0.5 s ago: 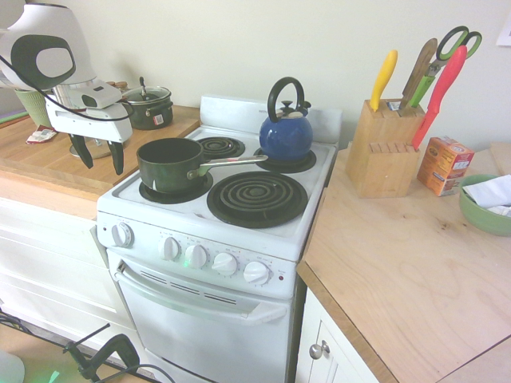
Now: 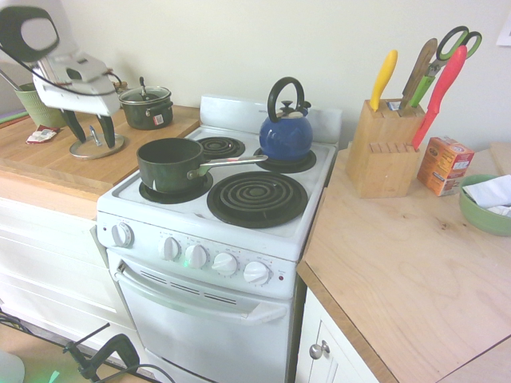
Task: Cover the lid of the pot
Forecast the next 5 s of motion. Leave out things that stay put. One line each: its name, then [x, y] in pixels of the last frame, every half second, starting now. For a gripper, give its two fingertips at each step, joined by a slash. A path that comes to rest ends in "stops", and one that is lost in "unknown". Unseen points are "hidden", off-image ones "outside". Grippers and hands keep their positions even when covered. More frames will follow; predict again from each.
glass lid with metal handle: [97, 144] [97, 144] [97, 144] [97, 144] [97, 144] [97, 144] [98, 144] [102, 143] [105, 136] [109, 112] [122, 103]
gripper: [111, 142]/[87, 138] [104, 119]/[77, 118] [106, 119]/[77, 123] [113, 130]/[84, 134] [113, 129]/[85, 133] [113, 131]/[85, 136] [108, 133]/[92, 135] [105, 133]/[99, 134] [102, 127]/[102, 127] [109, 100]/[109, 100] [121, 86]/[121, 86]

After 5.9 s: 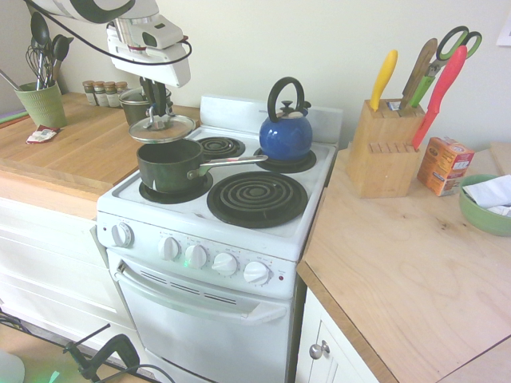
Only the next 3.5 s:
glass lid with metal handle: [162, 127] [174, 136] [176, 141] [173, 143] [170, 145] stops
gripper: [163, 111]/[163, 111] [175, 122]/[175, 122] [179, 125]/[179, 125] [178, 128]/[178, 128] [170, 130]/[170, 130] [168, 132]/[168, 132] stops

